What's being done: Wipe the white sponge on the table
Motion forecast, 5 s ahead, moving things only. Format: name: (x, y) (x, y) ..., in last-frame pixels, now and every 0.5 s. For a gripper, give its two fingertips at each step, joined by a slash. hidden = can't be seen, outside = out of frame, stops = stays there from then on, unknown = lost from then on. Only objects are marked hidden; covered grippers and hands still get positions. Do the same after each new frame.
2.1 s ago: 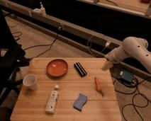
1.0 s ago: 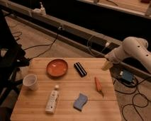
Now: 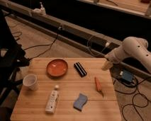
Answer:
robot's right gripper: (103, 69)/(106, 57) (101, 73)/(99, 60) (93, 83)/(85, 70) (92, 87)/(83, 74) (94, 90)/(82, 78) (92, 96)/(78, 88) (88, 98)/(75, 90) (89, 100)/(76, 93) (89, 103)/(76, 95) (85, 103)/(78, 99) (84, 104)/(83, 103)

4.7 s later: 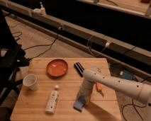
blue-grey wavy sponge: (80, 103) (82, 106) (85, 98) (78, 91) (72, 98) (77, 110) (84, 103) (88, 96) (79, 97) (71, 101) (77, 104)
robot's right gripper: (83, 103)/(80, 100) (85, 104)/(84, 103) (88, 96)/(87, 96) (80, 90)/(79, 90) (75, 96)/(74, 96) (81, 109)/(80, 108) (94, 105)/(93, 104) (90, 95)/(90, 94) (81, 90)/(80, 89) (72, 99)/(71, 98) (78, 107)/(78, 106)

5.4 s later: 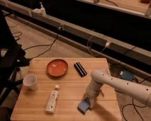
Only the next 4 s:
blue-grey wavy sponge: (84, 105) (82, 98) (77, 95) (70, 101) (74, 100) (80, 97) (86, 94) (77, 92) (72, 99)
robot's right gripper: (88, 104)/(87, 103) (88, 94)/(87, 93) (78, 92)/(78, 92) (71, 99)/(70, 98) (76, 108)/(76, 107) (89, 104)/(89, 103) (88, 92)/(87, 91) (78, 88)/(77, 87) (72, 97)/(71, 96)

